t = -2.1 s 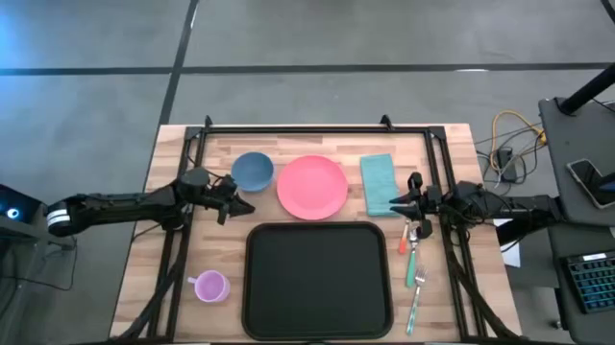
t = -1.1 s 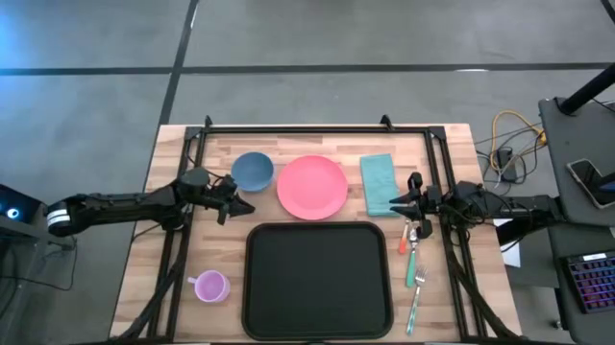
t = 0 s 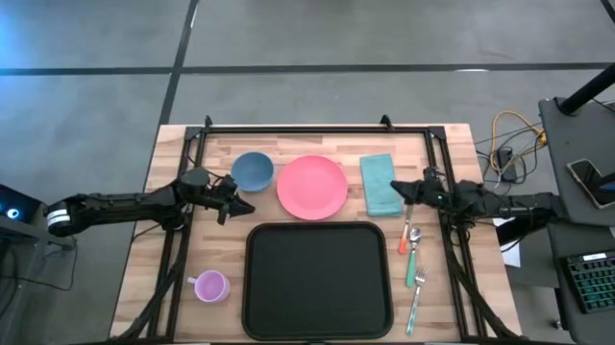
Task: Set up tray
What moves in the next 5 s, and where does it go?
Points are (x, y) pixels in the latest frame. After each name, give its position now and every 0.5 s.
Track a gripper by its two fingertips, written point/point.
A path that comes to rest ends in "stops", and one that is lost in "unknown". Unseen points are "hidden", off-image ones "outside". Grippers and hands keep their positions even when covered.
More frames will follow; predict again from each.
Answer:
purple cup: (210, 287) (210, 287) (210, 287) (210, 287) (210, 287) (210, 287) (210, 287) (210, 287) (210, 287) (216, 280) (222, 274)
robot's left gripper: (255, 210)/(255, 211) (255, 210)/(255, 211) (255, 210)/(255, 211) (257, 205)/(257, 206) (261, 185)/(261, 185) (230, 219)/(230, 221) (213, 247)/(211, 261) (212, 256)/(210, 274) (214, 262)/(212, 279) (213, 267)/(213, 274) (222, 258)/(222, 258)
robot's right gripper: (390, 183)/(389, 184) (384, 204)/(387, 205) (375, 206)/(379, 206) (351, 197)/(356, 195) (349, 199)/(354, 197) (349, 199)/(354, 196) (349, 200)/(354, 196) (352, 200)/(357, 196) stops

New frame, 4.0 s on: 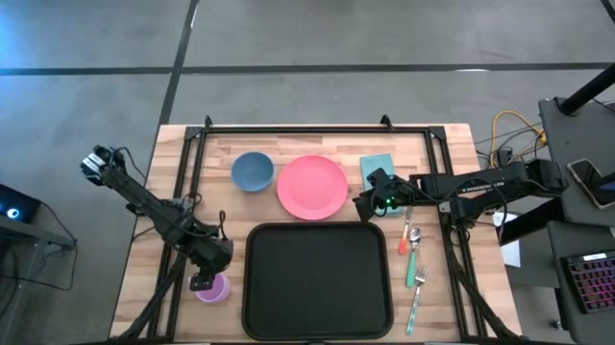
purple cup: (210, 287) (216, 280) (222, 274) (254, 233) (260, 241) (265, 241) stops
pink plate: (312, 187) (312, 187) (312, 187) (312, 187) (312, 187) (312, 187) (312, 187) (307, 187) (315, 190) (333, 215) (329, 265)
robot's left gripper: (214, 262)/(212, 279) (213, 267)/(213, 274) (222, 258)/(222, 258) (255, 218)/(255, 218) (263, 225)/(263, 225) (268, 225)/(266, 231) (263, 214)/(262, 226) (261, 210)/(262, 221) (256, 210)/(257, 221) (247, 180)/(250, 192) (250, 177)/(252, 188)
robot's right gripper: (353, 199)/(358, 195) (353, 197)/(358, 194) (354, 195)/(359, 192) (353, 195)/(358, 191) (353, 192)/(358, 188) (351, 193)/(359, 192) (336, 191)/(346, 191) (332, 184)/(336, 184) (344, 179)/(344, 179) (366, 206)/(366, 206) (351, 245)/(351, 244)

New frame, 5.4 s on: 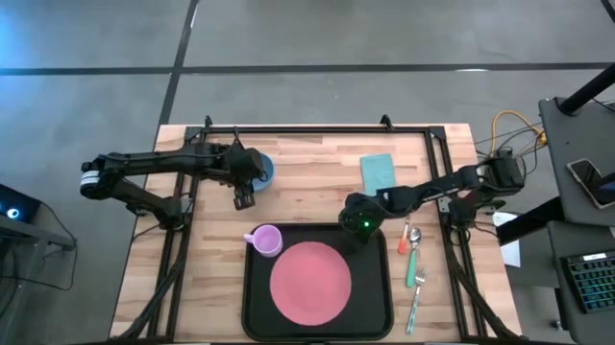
blue bowl: (252, 172) (252, 172) (252, 172) (252, 172) (269, 161) (289, 187) (305, 236) (307, 265) stops
robot's left gripper: (250, 176)/(253, 187) (254, 178)/(256, 189) (257, 188)/(257, 198) (260, 186)/(260, 192) (266, 179)/(266, 179) (291, 214)/(291, 214) (310, 269)/(310, 269) (313, 296)/(313, 296) (313, 294)/(313, 296) (311, 297)/(311, 303) (295, 252)/(296, 257)
robot's right gripper: (344, 256)/(346, 255) (354, 236)/(361, 228) (358, 234)/(363, 223) (357, 234)/(362, 223) (355, 232)/(362, 224) (356, 216)/(363, 210) (379, 210)/(386, 203) (384, 209)/(390, 201) (389, 213)/(397, 205) (388, 212)/(397, 204) (384, 208)/(392, 201)

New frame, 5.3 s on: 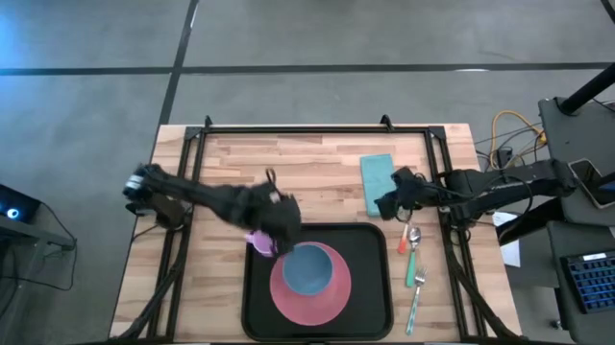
teal cloth napkin: (381, 185) (381, 185) (381, 185) (378, 185) (377, 185) (376, 186) (376, 187) (377, 187) (382, 190) (387, 182) (392, 230)
robot's left gripper: (286, 217)/(287, 221) (280, 180)/(282, 183) (274, 168)/(276, 171) (277, 160)/(279, 163) (275, 163)/(277, 166) (275, 163)/(277, 166) (275, 163)/(277, 166) (275, 163)/(277, 166) (276, 163)/(277, 166) stops
robot's right gripper: (375, 199)/(385, 194) (383, 171)/(395, 171) (381, 163)/(392, 163) (374, 165)/(385, 163) (366, 160)/(376, 158) (367, 165)/(377, 161) (369, 166)/(374, 164) (370, 167)/(370, 167) (376, 161)/(376, 161) (393, 172)/(393, 172) (397, 212)/(397, 212)

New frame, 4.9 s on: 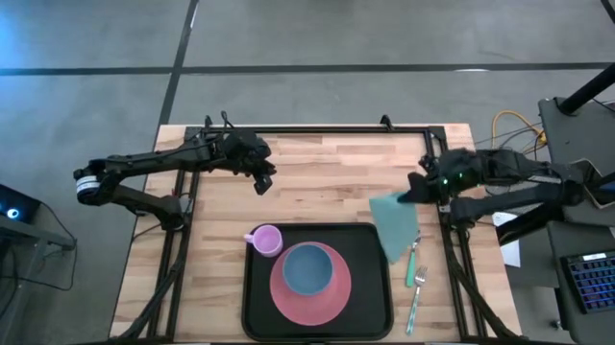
purple cup: (266, 241) (266, 241) (266, 241) (266, 241) (266, 241) (265, 240) (261, 239) (258, 238) (248, 236) stops
pink plate: (310, 284) (310, 284) (310, 284) (310, 284) (310, 284) (309, 283) (304, 283) (300, 282) (293, 278) stops
blue bowl: (307, 268) (307, 268) (307, 268) (307, 268) (307, 268) (306, 268) (302, 268) (298, 267) (289, 264) stops
teal cloth napkin: (395, 224) (380, 254) (374, 280) (376, 280) (375, 278) (372, 278) (366, 280) (360, 281) (351, 272) (351, 272) (346, 270)
black tray: (317, 282) (317, 282) (317, 282) (317, 282) (317, 282) (315, 282) (311, 281) (307, 281) (299, 277) stops
robot's right gripper: (398, 202)/(398, 202) (381, 250)/(381, 250) (373, 258)/(373, 259) (378, 246)/(378, 246) (373, 245)/(381, 246) (375, 259)/(380, 249) (379, 295)/(376, 284) (361, 300)/(358, 290) (341, 291)/(340, 280) (345, 289)/(344, 278) (331, 284)/(331, 272)

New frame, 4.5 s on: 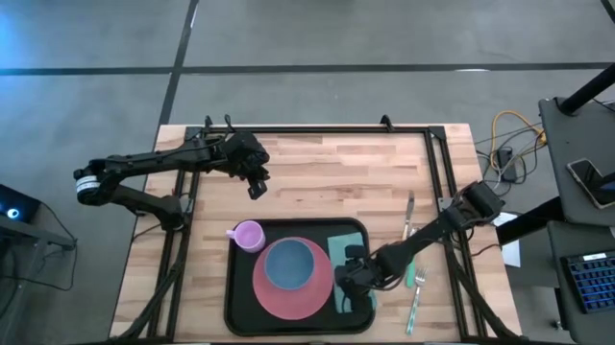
teal cloth napkin: (351, 272) (346, 270) (340, 267) (339, 268) (343, 276) stops
robot's right gripper: (345, 289)/(344, 278) (331, 284)/(331, 272) (334, 284)/(335, 271) (343, 297)/(343, 285) (348, 290)/(348, 277) (368, 264)/(373, 253) (408, 257)/(421, 258) (410, 220)/(421, 223) (402, 215)/(412, 217) (402, 222)/(410, 224) (400, 220)/(405, 220)

